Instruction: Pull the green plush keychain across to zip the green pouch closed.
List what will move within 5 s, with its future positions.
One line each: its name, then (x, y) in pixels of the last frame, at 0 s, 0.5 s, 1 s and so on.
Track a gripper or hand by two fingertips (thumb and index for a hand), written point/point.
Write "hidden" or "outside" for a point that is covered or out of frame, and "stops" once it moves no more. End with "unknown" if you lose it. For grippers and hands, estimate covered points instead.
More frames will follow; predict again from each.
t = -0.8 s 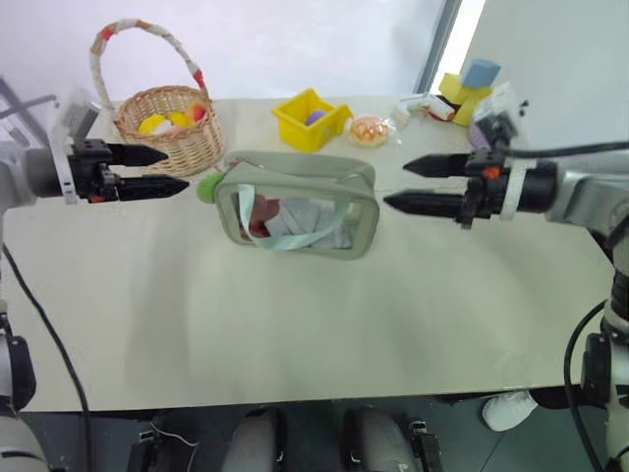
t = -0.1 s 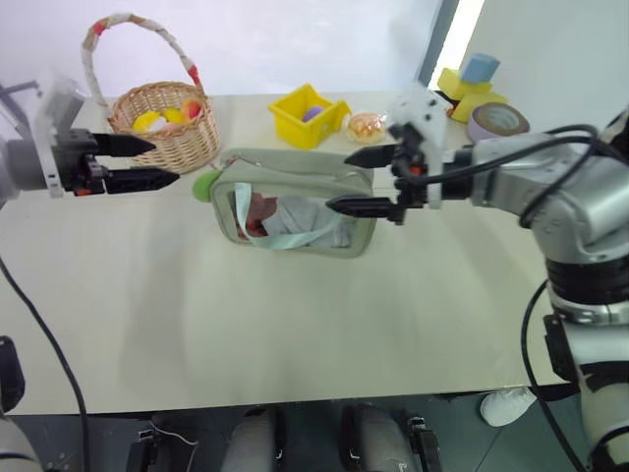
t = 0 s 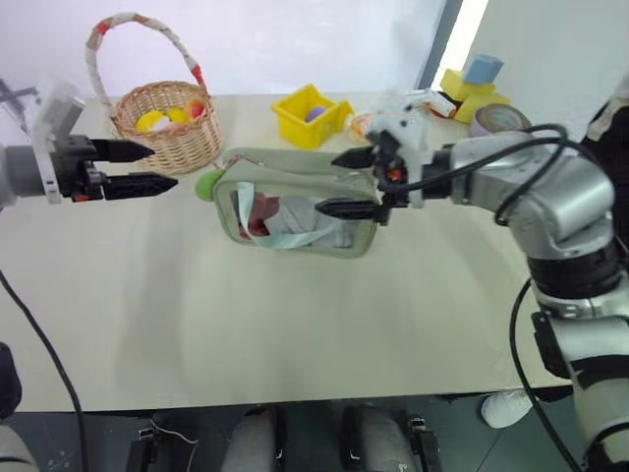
green plush keychain: (211, 186) (211, 186) (209, 171) (207, 156) (229, 156) (265, 170) (264, 171) (264, 171) (265, 170) (312, 155) (390, 132)
left gripper: (154, 152)/(178, 182) (147, 177)/(176, 204) (169, 165)/(187, 183) (190, 154)/(198, 162) (225, 154)/(229, 165) (241, 172)/(252, 199) (212, 187)/(225, 214) (211, 192)/(224, 204) stops
right gripper: (330, 162)/(314, 206) (320, 183)/(313, 201) (319, 187)/(313, 202) (318, 191)/(313, 204) (317, 194)/(312, 206) (316, 194)/(310, 205) (314, 194)/(308, 205) (308, 178)/(301, 203) (279, 167)/(270, 203) (307, 157)/(300, 185) (381, 141)/(376, 155)
human hand: outside (553, 177)/(550, 185) outside outside outside (577, 178)/(578, 192) (579, 184)/(576, 199) (591, 187)/(594, 204) (582, 185)/(587, 202) (583, 182)/(588, 197) (595, 180)/(598, 191)

